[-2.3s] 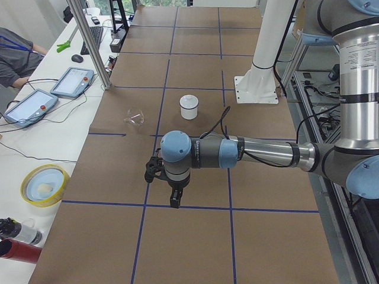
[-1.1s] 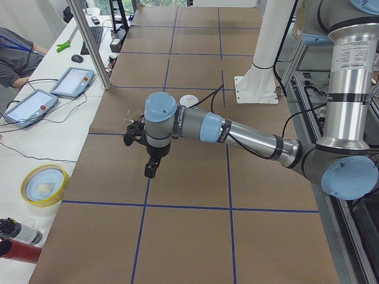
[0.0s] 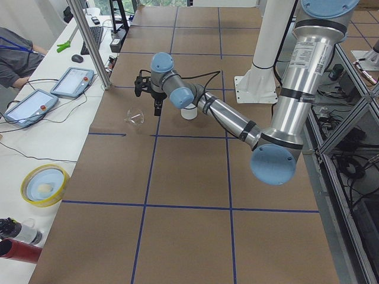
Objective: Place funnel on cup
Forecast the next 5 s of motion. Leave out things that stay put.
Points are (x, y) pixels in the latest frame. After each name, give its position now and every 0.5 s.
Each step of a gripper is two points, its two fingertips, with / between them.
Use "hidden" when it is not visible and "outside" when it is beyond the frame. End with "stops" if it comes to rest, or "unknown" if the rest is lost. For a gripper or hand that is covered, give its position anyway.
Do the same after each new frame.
white round lid: (189, 101) (189, 101) (189, 101) (189, 101) (189, 101) (189, 101) (189, 100) (190, 100) (197, 97) (202, 102) (205, 116)
robot's left gripper: (158, 114)/(159, 98) (174, 97)/(172, 85) (184, 99)/(182, 88) (189, 102)/(186, 92) (190, 103)/(187, 92) (190, 102)/(188, 95) (190, 101)/(188, 95) (190, 98)/(189, 94) (193, 91)/(192, 86) (204, 102)/(203, 97) (206, 121)/(206, 117)

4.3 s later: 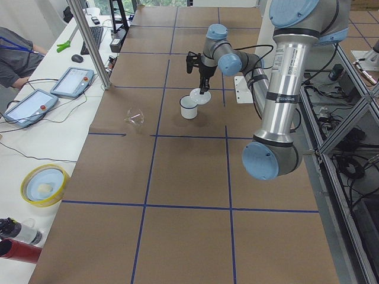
white round lid: (200, 96) (203, 109) (206, 122) (208, 127) stops
robot's left gripper: (200, 94)/(200, 89) (204, 113)/(204, 108) (208, 125)/(208, 121) (209, 127)/(209, 122) (210, 128)/(209, 122) (209, 125)/(207, 112) (194, 109)/(188, 96) (172, 102)/(162, 90) (150, 109)/(140, 97) (138, 116)/(127, 105) (134, 115)/(126, 106)

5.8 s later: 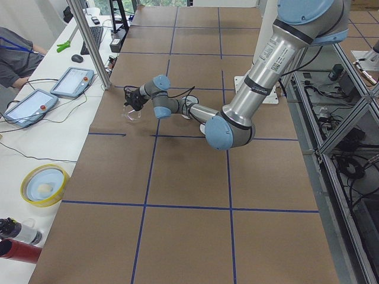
clear funnel: (132, 112) (145, 95) (159, 77) (171, 72) (182, 84) (188, 93) (188, 98) stops
robot's left gripper: (126, 105)/(126, 105) (130, 80)/(130, 80) (151, 61)/(151, 60) (177, 67)/(177, 66) (185, 80)/(185, 79) (183, 90)/(183, 89) (185, 94)/(185, 94) (187, 95)/(187, 94) (187, 96)/(186, 94) (187, 94)/(183, 85) (172, 102)/(173, 90)

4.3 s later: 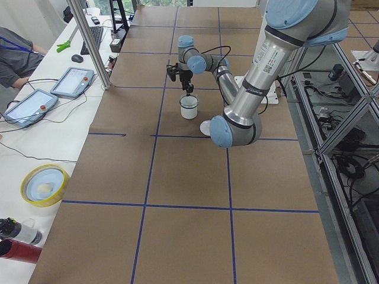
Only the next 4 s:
robot's left gripper: (188, 96)/(185, 91) (180, 95)/(178, 84) (165, 115)/(168, 101) (158, 159)/(166, 142) (176, 203)/(181, 181) (181, 208)/(184, 185) stops

